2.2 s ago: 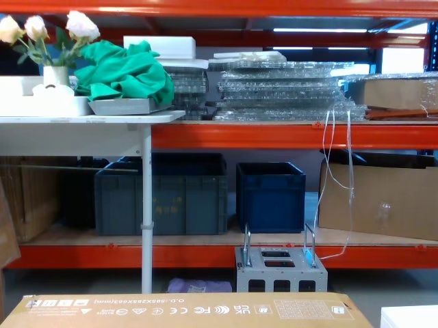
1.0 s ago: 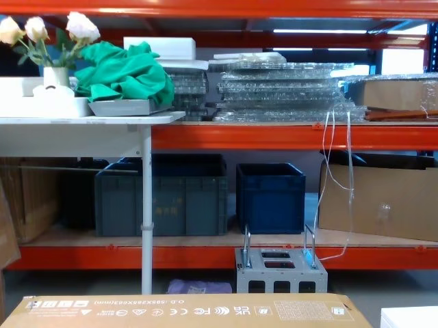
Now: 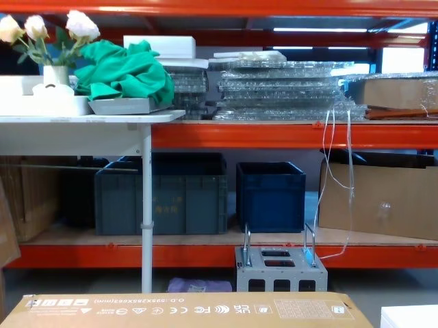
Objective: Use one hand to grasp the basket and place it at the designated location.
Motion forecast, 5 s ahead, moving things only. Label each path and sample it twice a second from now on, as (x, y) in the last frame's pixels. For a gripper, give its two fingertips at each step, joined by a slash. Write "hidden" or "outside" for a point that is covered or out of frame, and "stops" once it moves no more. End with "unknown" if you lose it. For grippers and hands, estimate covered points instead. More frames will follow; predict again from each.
clear plastic basket with brown handle: hidden hidden hidden hidden hidden hidden hidden (400, 167) (376, 187) (339, 221) (313, 248)
black robot gripper: outside outside outside outside outside outside outside outside outside (396, 167)/(387, 152) (371, 209)/(361, 190)

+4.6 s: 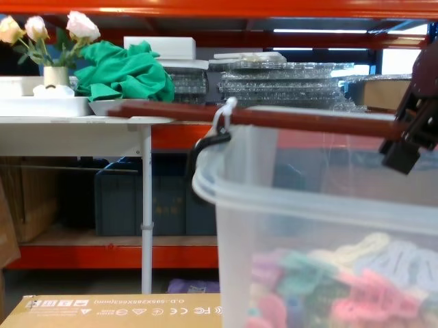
clear plastic basket with brown handle: (332, 229) (309, 252) (285, 276) (281, 297) (283, 309) (284, 315) (284, 320) (285, 321) stops
black robot gripper: (396, 167)/(387, 152) (365, 219)/(355, 200) (335, 271)/(323, 247) (323, 319)/(312, 298) (321, 327)/(310, 324) (318, 327)/(306, 327) (316, 327)/(303, 323) (319, 327)/(304, 300) (322, 327)/(305, 276) (327, 308)/(308, 247) (330, 289)/(309, 232)

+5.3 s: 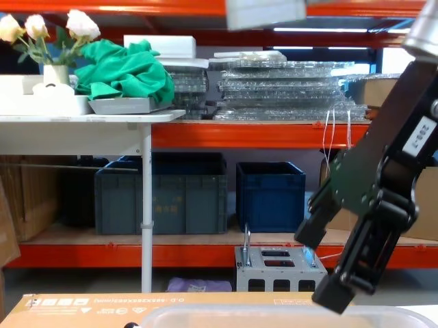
clear plastic basket with brown handle: (287, 323) (287, 323) (287, 323) (287, 323) (289, 321) (287, 312) (284, 301) (321, 264) (358, 223) (396, 185) (423, 172)
black robot gripper: (328, 306)/(307, 245) (322, 327)/(298, 289) (325, 327)/(297, 320) (320, 327)/(294, 327) (314, 327)/(301, 327) (312, 325)/(304, 315) (311, 322)/(305, 299) (353, 227)/(351, 215) outside outside outside

